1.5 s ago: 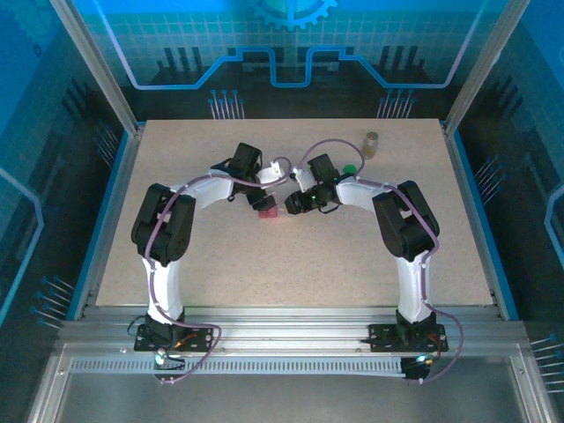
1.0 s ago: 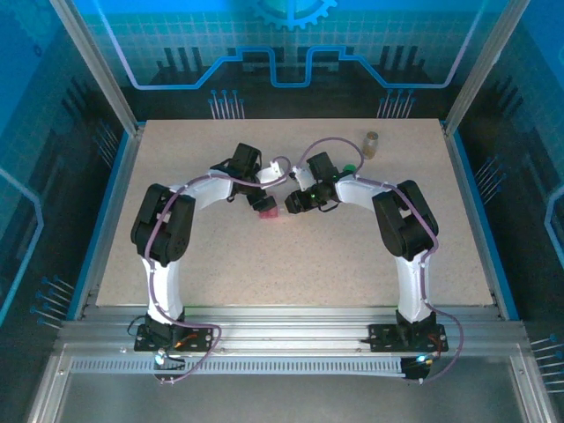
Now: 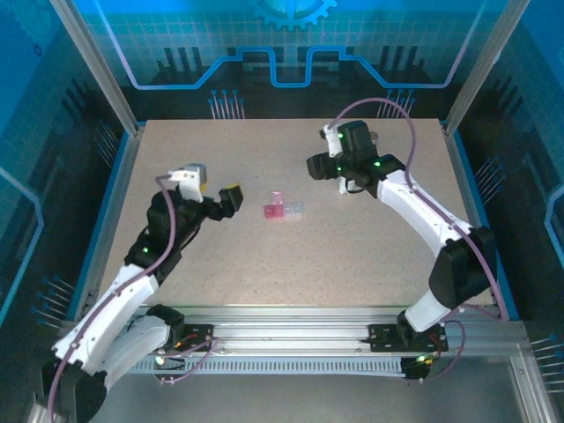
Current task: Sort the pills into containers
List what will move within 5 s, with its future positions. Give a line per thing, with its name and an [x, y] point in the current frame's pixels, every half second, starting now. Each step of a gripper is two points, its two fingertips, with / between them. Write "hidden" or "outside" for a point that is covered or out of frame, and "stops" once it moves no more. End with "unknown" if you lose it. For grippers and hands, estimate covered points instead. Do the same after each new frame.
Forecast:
white pill bottle with green cap: [347, 180] [347, 180] [347, 180] [344, 179] [326, 176] [302, 182] [292, 219] [287, 220] [288, 223] [289, 225] [290, 227]
robot's left gripper: [208, 180]/[238, 184] [205, 212]/[231, 208] [206, 215]/[231, 211] [207, 216]/[232, 212] [237, 211]/[260, 215] [283, 202]/[292, 234] [285, 202]/[288, 235] [292, 214]/[288, 245] [293, 220]/[288, 245] stops
robot's right gripper: [312, 164]/[332, 158] [341, 173]/[364, 167] [336, 174]/[359, 169] [338, 182]/[353, 178] [324, 169]/[332, 159] [311, 189]/[306, 171] [305, 226]/[294, 210] [299, 226]/[289, 210] [297, 230]/[286, 215] [297, 234]/[286, 218] [305, 231]/[289, 203]

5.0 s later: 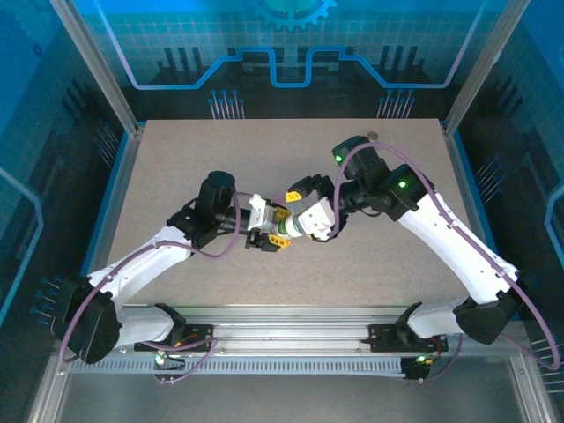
white pill bottle with green cap: [290, 227] [286, 206] [281, 184] [284, 181] [285, 181] [286, 181] [287, 182] [291, 183] stops
robot's left gripper: [294, 224]/[291, 242] [277, 184]/[286, 198] [274, 174]/[288, 184] [277, 176]/[291, 185] [278, 175]/[292, 184] [277, 175]/[292, 183] [277, 176]/[292, 184] [281, 177]/[295, 186] [281, 184]/[295, 193] stops
robot's right gripper: [306, 230]/[290, 202] [308, 195]/[314, 168] [293, 158]/[314, 155] [286, 155]/[307, 156] [284, 158]/[300, 160] [287, 159]/[298, 161] [287, 160]/[298, 161] [291, 162]/[303, 159] [303, 157]/[317, 153] [298, 169]/[319, 171] [288, 175]/[307, 176]

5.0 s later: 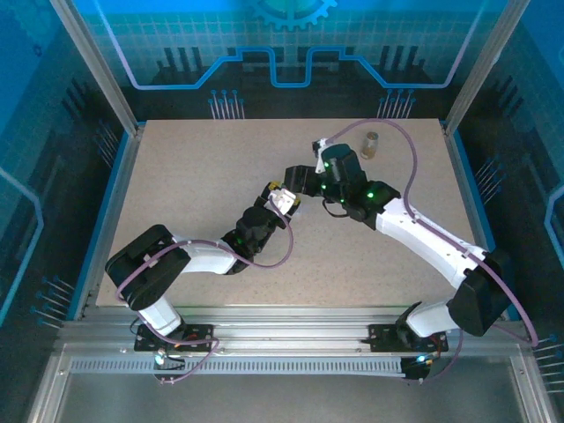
white pill bottle with green cap: [292, 183] [289, 181] [287, 180] [285, 179] [288, 183] [287, 190] [296, 193] stops
robot's left gripper: [279, 185]/[293, 194] [278, 185]/[292, 194] [274, 184]/[288, 192] [274, 185]/[289, 193] [279, 187]/[293, 196] [280, 193]/[293, 202] [288, 194]/[301, 205] [289, 196]/[302, 207] [291, 190]/[303, 201] stops
robot's right gripper: [288, 175]/[307, 176] [288, 173]/[303, 175] [297, 174]/[298, 174] [293, 174]/[310, 176] [291, 172]/[302, 175] [293, 178]/[302, 179] [302, 178]/[313, 176] [310, 162]/[330, 162] [307, 170]/[320, 176] [304, 172]/[313, 176] [302, 172]/[312, 174]

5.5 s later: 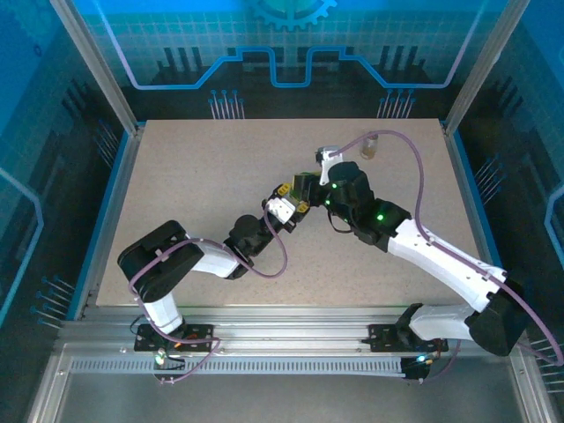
white pill bottle with green cap: [300, 190] [302, 193] [305, 196] [306, 197] [305, 197] [305, 196] [305, 196] [303, 198] [304, 199] [306, 201] [308, 204]
robot's left gripper: [294, 188]/[306, 199] [298, 190]/[310, 201] [298, 197]/[309, 209] [298, 196]/[309, 208] [297, 196]/[309, 207] [297, 196]/[309, 207] [294, 197]/[306, 209] [296, 199]/[307, 210] [297, 199]/[308, 211] [298, 201]/[309, 213] [299, 202]/[309, 215]
robot's right gripper: [298, 177]/[309, 175] [304, 177]/[316, 173] [308, 163]/[322, 159] [312, 178]/[328, 182] [308, 179]/[321, 184] [307, 183]/[320, 187] [311, 182]/[311, 182] [312, 182]/[313, 182] [314, 180]/[314, 180] [320, 178]/[320, 178] [321, 177]/[322, 177]

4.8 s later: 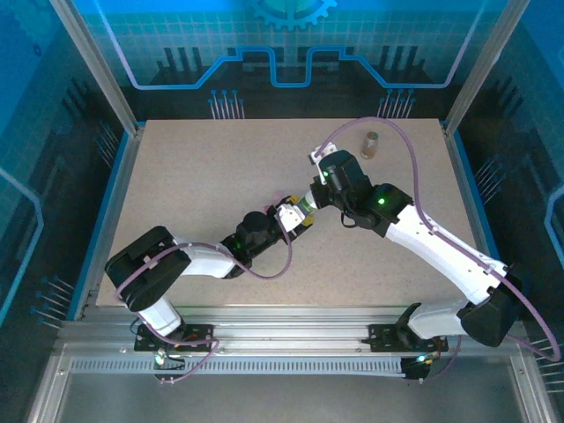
white pill bottle with green cap: [308, 204] [308, 204] [308, 204] [307, 201] [307, 199] [305, 196] [305, 199] [298, 200] [290, 203] [274, 204] [268, 204]
robot's left gripper: [299, 201]/[309, 214] [299, 201]/[310, 214] [299, 202]/[309, 215] [296, 203]/[307, 216] [295, 201]/[306, 213] [295, 200]/[306, 213] [295, 201]/[306, 213] [294, 203]/[304, 215] [280, 208]/[292, 220] [262, 215]/[274, 225] [250, 220]/[263, 229]
robot's right gripper: [322, 177]/[323, 177] [315, 177]/[318, 176] [297, 180]/[307, 176] [328, 184]/[348, 183] [334, 186]/[350, 189] [315, 179]/[330, 181] [300, 181]/[318, 179] [302, 181]/[320, 177] [314, 172]/[333, 168] [330, 183]/[349, 180] [331, 194]/[349, 190]

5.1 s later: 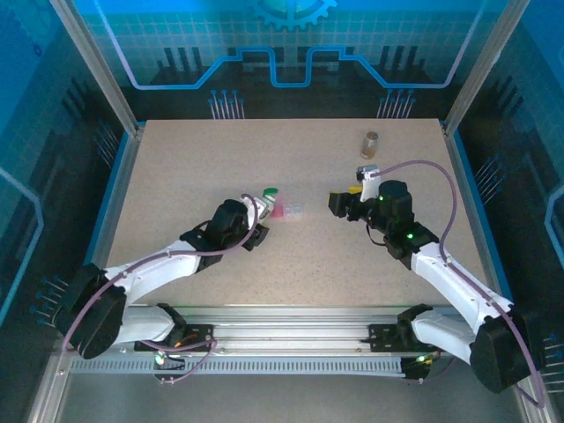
robot's left gripper: [251, 219]/[263, 227] [254, 223]/[266, 231] [255, 224]/[265, 234] [253, 220]/[262, 231] [250, 214]/[257, 227] [249, 209]/[254, 223] [252, 206]/[256, 220] [251, 206]/[254, 220] [251, 205]/[253, 220] stops

